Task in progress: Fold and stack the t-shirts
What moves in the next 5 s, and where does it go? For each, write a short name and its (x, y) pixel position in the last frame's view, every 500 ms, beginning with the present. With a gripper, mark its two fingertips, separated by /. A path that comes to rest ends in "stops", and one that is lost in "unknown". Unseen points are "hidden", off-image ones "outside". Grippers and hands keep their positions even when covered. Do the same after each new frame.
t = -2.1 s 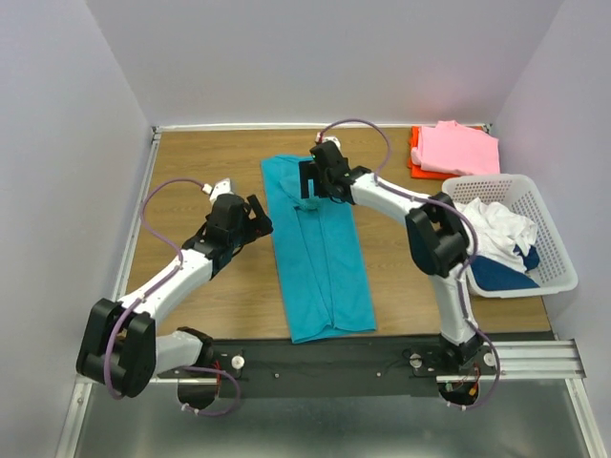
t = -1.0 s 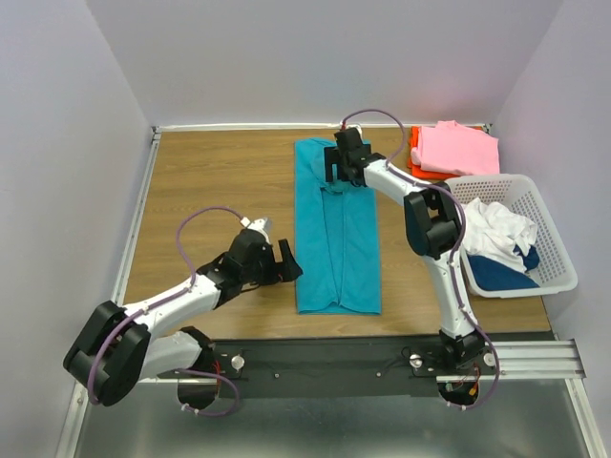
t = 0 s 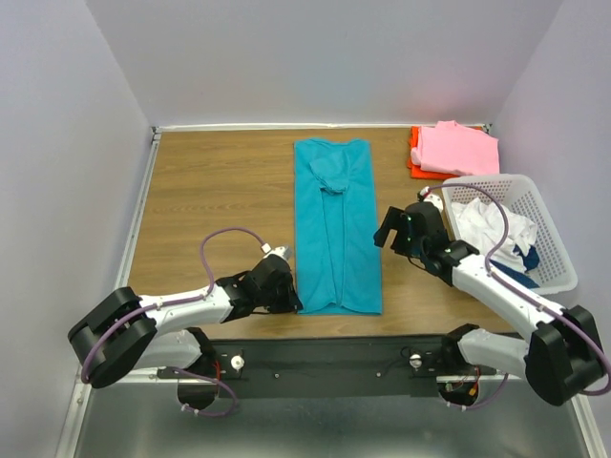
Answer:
teal t-shirt: (336, 227) (336, 228) (336, 230) (335, 233) (334, 223) (334, 209) (334, 200) (334, 196) stops
robot's left gripper: (302, 306)/(302, 306) (301, 308)/(301, 308) (300, 309)/(300, 309) (298, 313)/(298, 313) (306, 296)/(306, 296) (304, 245)/(304, 245) (303, 207)/(303, 207) (300, 197)/(300, 197) (300, 192)/(300, 192) (286, 191)/(311, 185) (268, 218)/(295, 211)
robot's right gripper: (376, 235)/(404, 244) (361, 297)/(388, 300) (368, 310)/(378, 313) (375, 318)/(375, 318) (371, 290)/(371, 290) (371, 242)/(371, 242) (373, 204)/(373, 204) (368, 194)/(368, 194) (364, 192)/(364, 192) (349, 186)/(376, 192) (324, 204)/(347, 204)

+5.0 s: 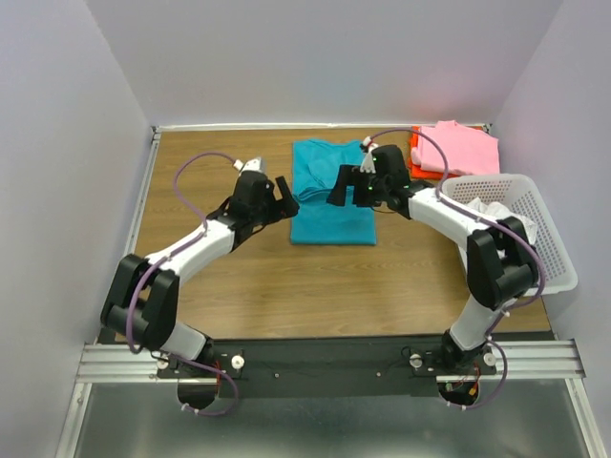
teal t-shirt: (332, 193) (332, 193) (332, 193) (332, 193) (332, 193) (330, 197) (329, 199) (328, 203) (327, 220) (317, 234) (315, 236)
robot's left gripper: (270, 214)/(297, 206) (250, 241)/(276, 231) (252, 245)/(278, 236) (276, 235)/(297, 228) (293, 237)/(296, 237) (293, 243)/(293, 243) (293, 244)/(293, 244) (292, 246)/(292, 246) (285, 250)/(285, 250) (271, 243)/(271, 243) (266, 232)/(266, 232)
robot's right gripper: (327, 201)/(351, 201) (293, 199)/(313, 197) (298, 181)/(321, 182) (364, 204)/(390, 213) (372, 213)/(399, 223) (371, 228)/(396, 238) (367, 245)/(378, 250) (365, 252)/(365, 252) (365, 269)/(365, 269) (369, 265)/(369, 265) (365, 252)/(365, 252)

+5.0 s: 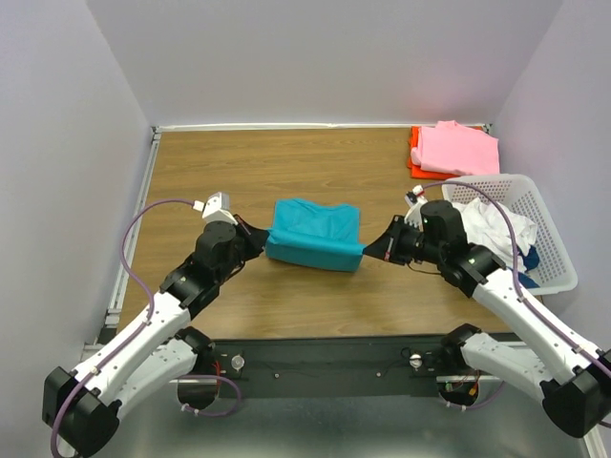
teal t-shirt: (315, 236) (313, 229) (314, 223) (315, 219) (316, 218) (317, 218) (319, 223) (325, 237) (324, 248) (322, 247) (322, 240)
robot's left gripper: (266, 231)/(266, 231) (264, 206)/(264, 206) (270, 190)/(270, 190) (278, 179)/(278, 179) (283, 180)/(291, 178) (269, 179)/(295, 171) (287, 204)/(311, 199) (298, 251)/(321, 248) (297, 228)/(322, 225) (292, 223)/(316, 218) (291, 218)/(315, 213)
robot's right gripper: (365, 250)/(365, 250) (363, 225)/(363, 225) (363, 215)/(363, 215) (362, 208)/(362, 208) (364, 209)/(366, 210) (358, 192)/(379, 203) (332, 212)/(354, 221) (338, 222)/(361, 227) (340, 219)/(361, 222) (336, 229)/(357, 233) (337, 224)/(359, 227)

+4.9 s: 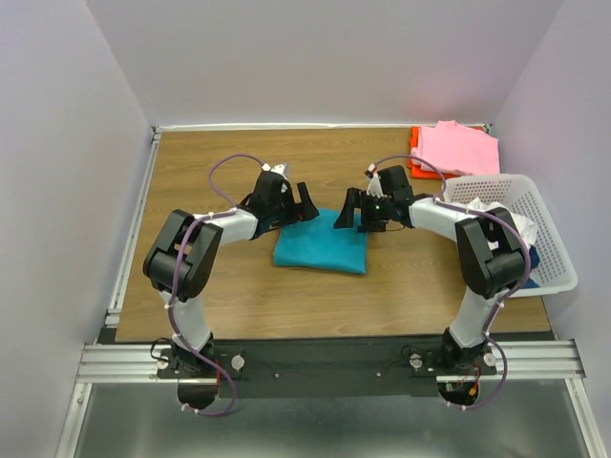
teal t-shirt: (322, 240) (323, 239) (323, 239) (321, 239) (323, 230) (331, 212) (371, 167) (408, 139) (425, 124) (428, 117) (437, 118)
robot's left gripper: (293, 218)/(316, 213) (269, 192)/(295, 187) (228, 232)/(254, 219) (229, 239)/(256, 226) (229, 238)/(255, 225) (226, 239)/(252, 225) (219, 240)/(245, 224) (208, 233)/(233, 214) stops
robot's right gripper: (336, 226)/(358, 230) (349, 208)/(375, 207) (354, 234)/(382, 238) (349, 239)/(370, 242) (348, 235)/(348, 235) (361, 193)/(361, 193) (400, 148)/(400, 148) (430, 113)/(430, 113) (440, 101)/(440, 101) (447, 87)/(447, 87) (460, 98)/(460, 98)

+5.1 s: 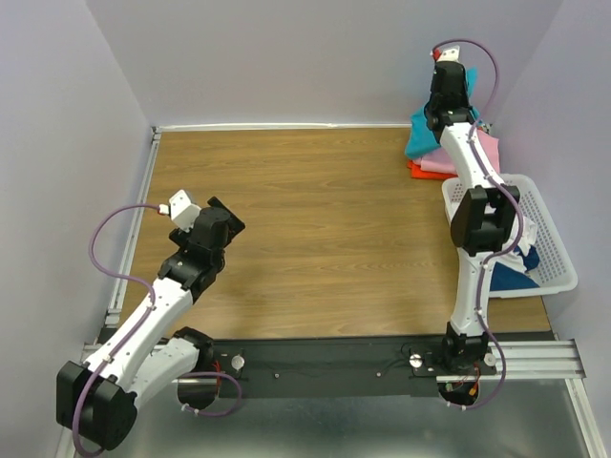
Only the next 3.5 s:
teal t-shirt: (440, 119) (449, 134) (456, 144) stops
robot's left gripper: (206, 236)/(231, 215) (207, 235)/(233, 215) (207, 232)/(233, 212) (209, 219)/(235, 200) (216, 210)/(244, 197) (216, 213)/(241, 200) (224, 212)/(251, 203) (219, 214)/(247, 204)
robot's right gripper: (465, 100)/(465, 100) (475, 118)/(475, 118) (466, 132)/(496, 129) (453, 127)/(485, 126) (402, 169)/(433, 176) (408, 228)/(434, 241) (406, 230)/(430, 243) (406, 230)/(430, 244)

